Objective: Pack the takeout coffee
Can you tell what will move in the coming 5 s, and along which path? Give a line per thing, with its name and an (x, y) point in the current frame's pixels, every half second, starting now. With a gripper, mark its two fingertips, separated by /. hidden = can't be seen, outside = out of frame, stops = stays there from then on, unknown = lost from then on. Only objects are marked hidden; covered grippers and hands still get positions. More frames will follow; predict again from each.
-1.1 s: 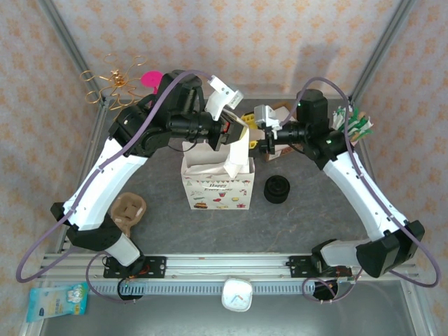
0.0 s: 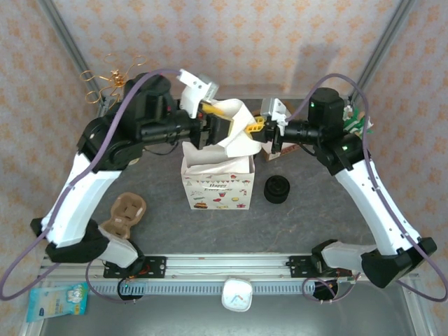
white paper napkin: (237, 129) (235, 120) (230, 121) (220, 138) (216, 151) (216, 157) (216, 160) (217, 164) stops
robot's left gripper: (222, 114)/(232, 121) (202, 106)/(217, 114) (164, 137)/(181, 135) (173, 156)/(186, 153) (182, 160)/(186, 159) (184, 159)/(186, 159) (186, 159)/(186, 159) (186, 159)/(186, 159) (186, 159)/(186, 159) (187, 159)/(187, 159) (176, 154)/(192, 150)
robot's right gripper: (243, 127)/(243, 127) (244, 116)/(244, 116) (235, 124)/(235, 124) (222, 137)/(222, 137) (224, 150)/(224, 150) (228, 144)/(228, 144) (226, 155)/(226, 155) (220, 165)/(220, 165) (214, 160)/(220, 144) (209, 157)/(210, 155) (203, 151)/(210, 141)

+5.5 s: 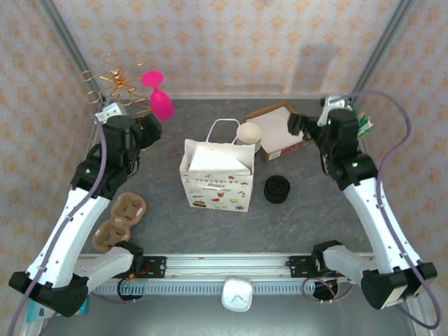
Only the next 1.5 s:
robot's left gripper: (123, 133)/(150, 119) (105, 179)/(129, 166) (118, 167)/(143, 159) (125, 158)/(150, 152)
robot's right gripper: (296, 114)/(325, 118) (315, 160)/(339, 169) (305, 151)/(328, 156) (302, 154)/(325, 158)

